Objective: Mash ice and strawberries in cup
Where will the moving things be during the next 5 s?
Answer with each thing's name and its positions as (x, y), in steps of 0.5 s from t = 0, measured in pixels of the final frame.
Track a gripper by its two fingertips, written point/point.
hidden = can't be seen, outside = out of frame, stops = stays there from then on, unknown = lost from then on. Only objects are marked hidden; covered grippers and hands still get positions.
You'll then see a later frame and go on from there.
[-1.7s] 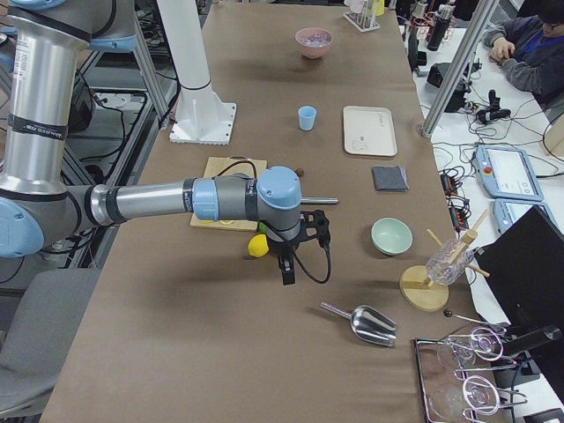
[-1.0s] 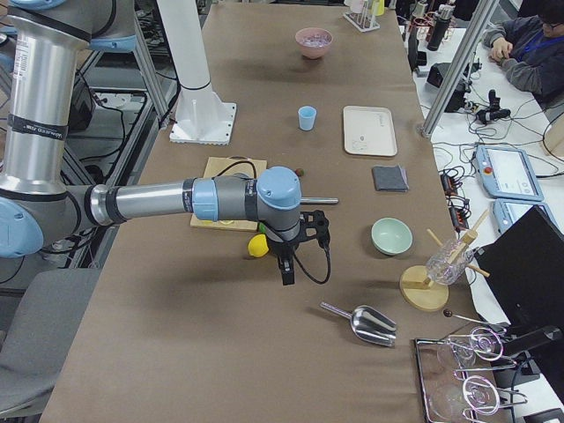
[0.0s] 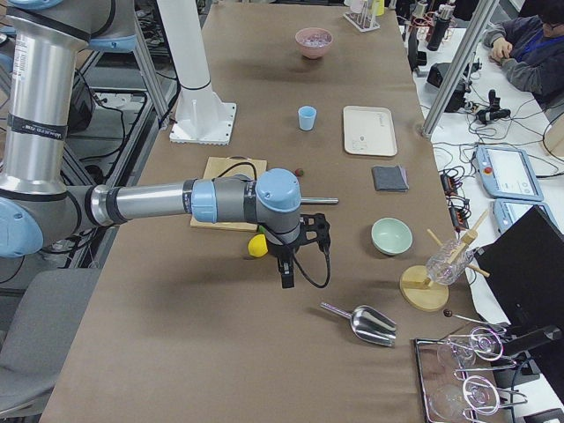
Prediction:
robot's left gripper: outside/(300, 4) outside/(300, 4) outside/(305, 3) outside/(308, 3) outside (322, 8)/(319, 14) (316, 29)/(313, 37) (313, 37)/(310, 44) (313, 41)/(310, 46) (315, 43)/(312, 48) (315, 45)/(313, 48)
robot's right gripper: (286, 252)/(289, 283) (287, 250)/(290, 282) (296, 245)/(300, 277) (301, 241)/(306, 273) (304, 234)/(310, 265) (313, 218)/(318, 248) (316, 209)/(321, 238) stops

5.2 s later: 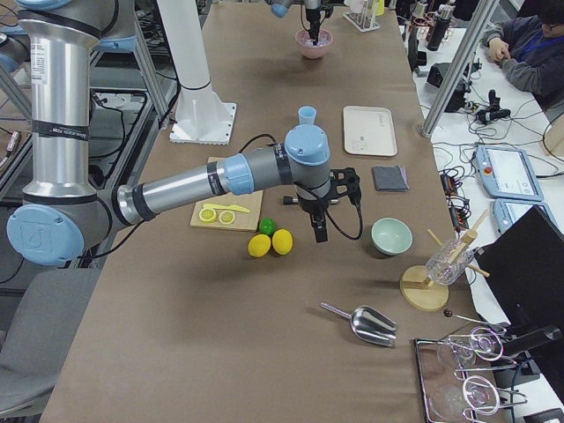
robot's left gripper: (315, 45)/(313, 48) (314, 43)/(313, 45) (322, 41)/(321, 42) (326, 59)/(326, 60) (318, 90)/(319, 91) (312, 105)/(312, 105) (308, 105)/(309, 107) (303, 95)/(303, 101) (309, 65)/(305, 76) (317, 41)/(309, 51) (318, 32)/(309, 41)

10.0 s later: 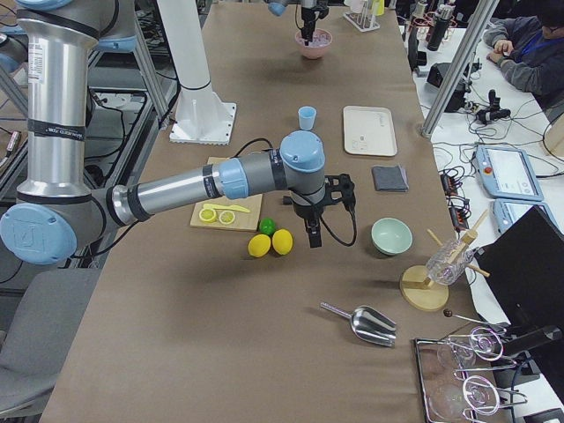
clear ice cube: (308, 44) (307, 43) (311, 39) (320, 36) (329, 32) (323, 52) (314, 75) (305, 98) (305, 106) (307, 111) (308, 115)
robot's left gripper: (308, 45)/(305, 48) (308, 44)/(305, 47) (312, 39)/(309, 42) (320, 31)/(317, 34) (329, 31)/(328, 33) (329, 54)/(329, 55) (317, 84)/(318, 86) (304, 100)/(305, 102) stops

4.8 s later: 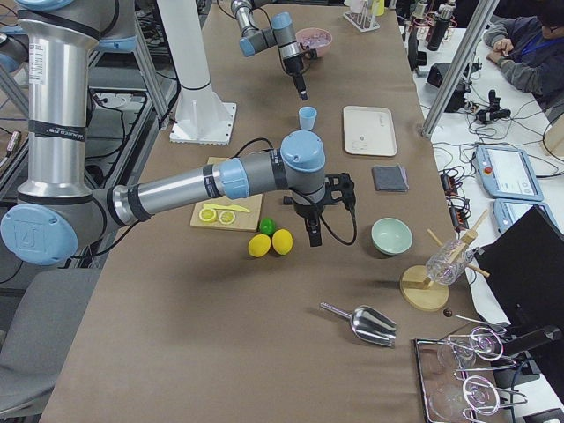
robot's left gripper: (302, 100)/(304, 103) (303, 92)/(304, 96) (312, 53)/(309, 61) (319, 9)/(312, 18) outside outside stops
robot's right gripper: (310, 214)/(316, 242) (311, 213)/(316, 241) (311, 212)/(316, 241) (312, 206)/(316, 234) (318, 173)/(319, 198) (316, 144)/(314, 163) (309, 144)/(309, 161) (303, 155)/(303, 172) (299, 162)/(299, 179) (297, 164)/(297, 179) (296, 169)/(296, 174)

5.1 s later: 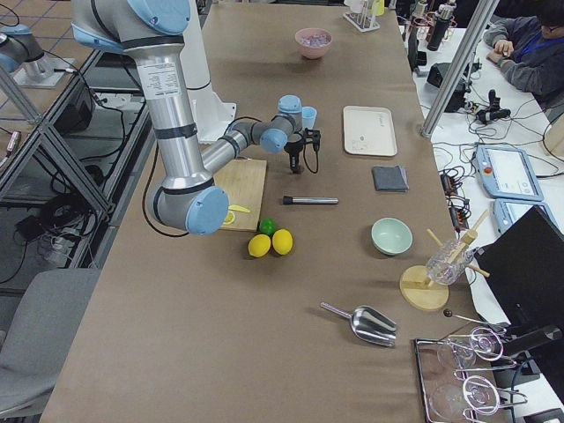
red strawberry: (299, 169) (304, 149) (306, 133) (307, 118) (308, 105) hidden hidden hidden hidden hidden hidden
robot's right gripper: (296, 167)/(296, 172) (304, 142)/(304, 146) (310, 109)/(311, 114) (304, 106)/(305, 111) (305, 105)/(306, 109) (306, 103)/(308, 110) (303, 103)/(306, 119) (312, 129)/(314, 144) (319, 155)/(320, 171) (336, 173)/(338, 190) (329, 185)/(331, 202)

